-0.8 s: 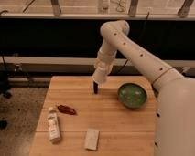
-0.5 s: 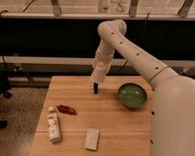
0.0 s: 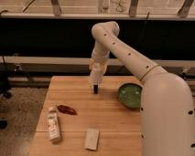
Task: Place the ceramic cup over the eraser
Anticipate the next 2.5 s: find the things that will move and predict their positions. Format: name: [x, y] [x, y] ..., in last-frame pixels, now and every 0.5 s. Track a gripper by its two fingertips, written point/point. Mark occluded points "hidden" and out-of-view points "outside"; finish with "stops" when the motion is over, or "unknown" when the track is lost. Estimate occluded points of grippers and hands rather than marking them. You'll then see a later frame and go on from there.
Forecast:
white ceramic cup: [96, 74] [96, 78] [94, 82] [94, 85] [95, 85] [96, 86]
robot's right gripper: [98, 73]/[96, 72] [96, 77]/[95, 77] [96, 82]/[91, 80] [102, 86]/[86, 80] [103, 86]/[85, 80] [105, 82]/[87, 75]

